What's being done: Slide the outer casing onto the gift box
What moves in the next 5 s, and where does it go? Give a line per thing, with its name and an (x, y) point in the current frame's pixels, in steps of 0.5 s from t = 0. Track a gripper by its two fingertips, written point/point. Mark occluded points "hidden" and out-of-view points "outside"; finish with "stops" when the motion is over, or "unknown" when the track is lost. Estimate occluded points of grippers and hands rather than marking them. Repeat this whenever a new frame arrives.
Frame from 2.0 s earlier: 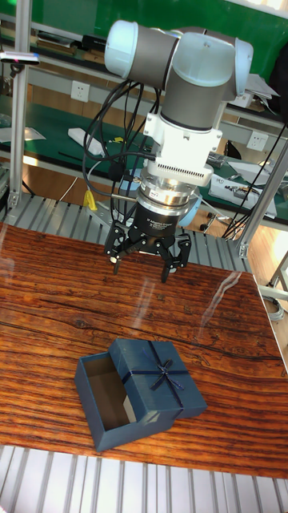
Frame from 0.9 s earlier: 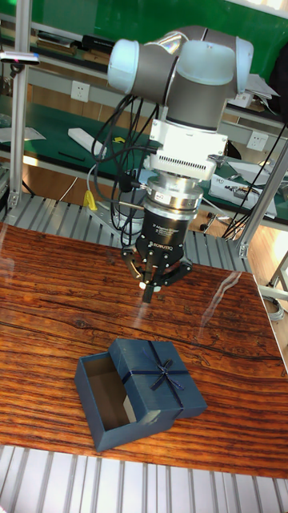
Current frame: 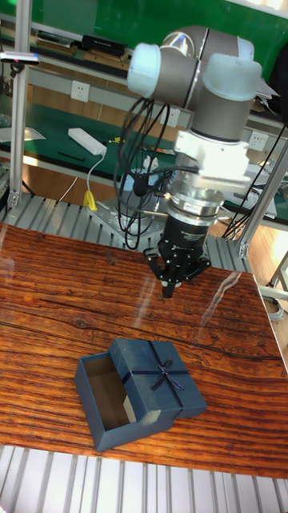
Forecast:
black two-finger gripper: (166, 297)/(169, 297) (167, 297)/(171, 297) (173, 299)/(177, 299) (180, 303)/(184, 303) (183, 303)/(187, 303) (186, 302)/(189, 302) (197, 307)/(200, 307) (197, 323)/(201, 322) (195, 336)/(199, 335) (191, 347)/(195, 346) (187, 358)/(191, 357)

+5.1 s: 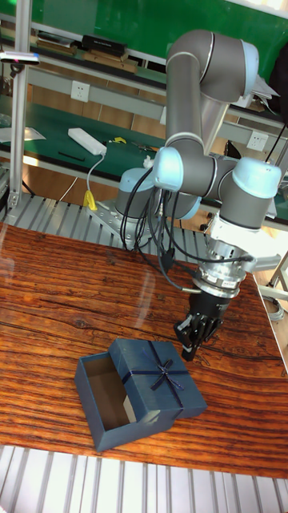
blue gift box lid with ribbon bow: (157, 379) (156, 379) (156, 378) (155, 378) (155, 378) (155, 378) (153, 378) (150, 379) (145, 379) (138, 382) (131, 384)
black two-finger gripper: (186, 360)/(190, 359) (187, 360)/(190, 359) (187, 360)/(191, 359) (187, 362)/(191, 361) (186, 365)/(189, 364) (185, 368)/(188, 367) (182, 369)/(186, 368) (179, 368)/(183, 367) (175, 367)/(179, 366) (169, 365)/(173, 364) (163, 364)/(167, 363)

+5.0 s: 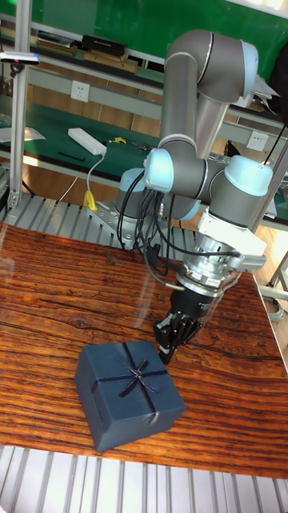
blue gift box lid with ribbon bow: (131, 384) (126, 384) (122, 384) (121, 384) (120, 384) (120, 384) (120, 384) (120, 384) (117, 386) (114, 388) (114, 389)
blue gift box base: (123, 397) (120, 397) (118, 397) (116, 396) (116, 396) (116, 396) (116, 396) (116, 396) (114, 398) (112, 399) (112, 399)
black two-finger gripper: (163, 364)/(167, 363) (157, 360)/(160, 360) (154, 356)/(157, 355) (155, 350)/(159, 349) (158, 352)/(162, 352) (162, 360)/(165, 359) (162, 366)/(166, 365) (161, 370)/(164, 369) (164, 369)/(167, 368) (167, 369)/(170, 368) (170, 364)/(174, 363)

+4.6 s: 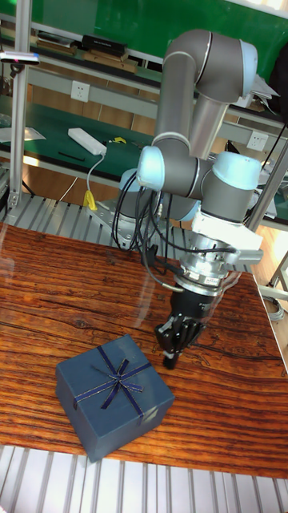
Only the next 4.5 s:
black two-finger gripper: (167, 369)/(171, 368) (171, 362)/(175, 361) (168, 363)/(172, 361) (160, 367)/(163, 366) (155, 371)/(158, 369) (152, 375)/(156, 373) (151, 377)/(155, 375) (152, 380)/(155, 378) (155, 370)/(159, 368) (160, 355)/(163, 353)

